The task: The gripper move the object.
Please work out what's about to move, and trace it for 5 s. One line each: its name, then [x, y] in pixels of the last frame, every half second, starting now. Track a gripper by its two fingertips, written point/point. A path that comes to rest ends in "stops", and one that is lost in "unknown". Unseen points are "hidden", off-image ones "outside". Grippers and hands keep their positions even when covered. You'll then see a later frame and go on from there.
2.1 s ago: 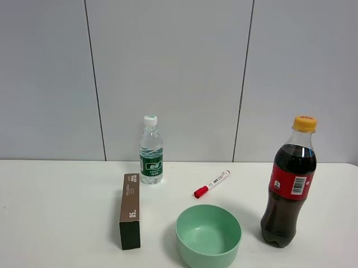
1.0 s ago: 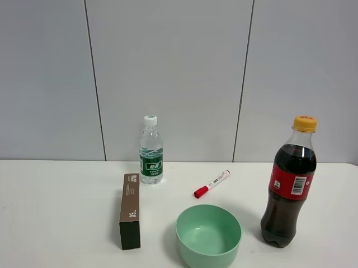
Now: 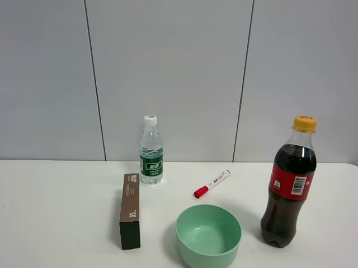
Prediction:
dark brown coffee box: [130, 212] [130, 212] [130, 212] [130, 212] [130, 212] [130, 212] [130, 212] [129, 212] [125, 212] [121, 203] [136, 152]
black robot gripper: outside outside [39, 123]/[73, 115] [72, 154]/[110, 149] [92, 171]/[129, 176] [107, 181]/[144, 185] [111, 199]/[148, 205] [114, 205]/[149, 211] [121, 203]/[142, 207] [123, 193]/[139, 199] [141, 144]/[156, 150]

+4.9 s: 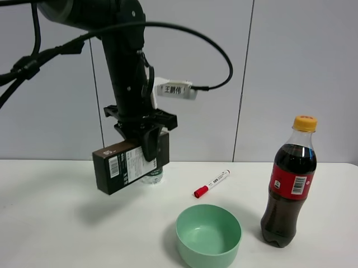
dark brown coffee box: [131, 162] [162, 101] [196, 89] [225, 92] [242, 106] [227, 128] [208, 140] [197, 154] [192, 170] [196, 185] [197, 190]
black robot gripper: [136, 154]/[152, 160] [166, 94]/[181, 99] [200, 79]/[214, 84] [227, 85]/[239, 91] [244, 105]/[254, 111] [230, 127]/[239, 134] [213, 139]/[218, 146] [204, 153]/[208, 161] [198, 169]/[202, 178] [203, 184]/[206, 193] [204, 190]/[206, 199]

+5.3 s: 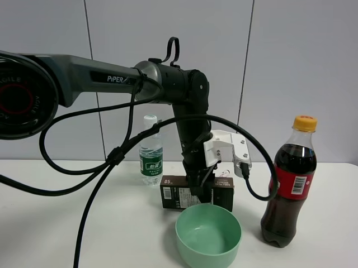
black robot gripper: [205, 193]/[206, 203] [206, 195]/[206, 205] [185, 143]/[192, 154] [163, 91]/[179, 103] [110, 68]/[134, 78] [22, 77]/[55, 83] outside outside outside outside outside

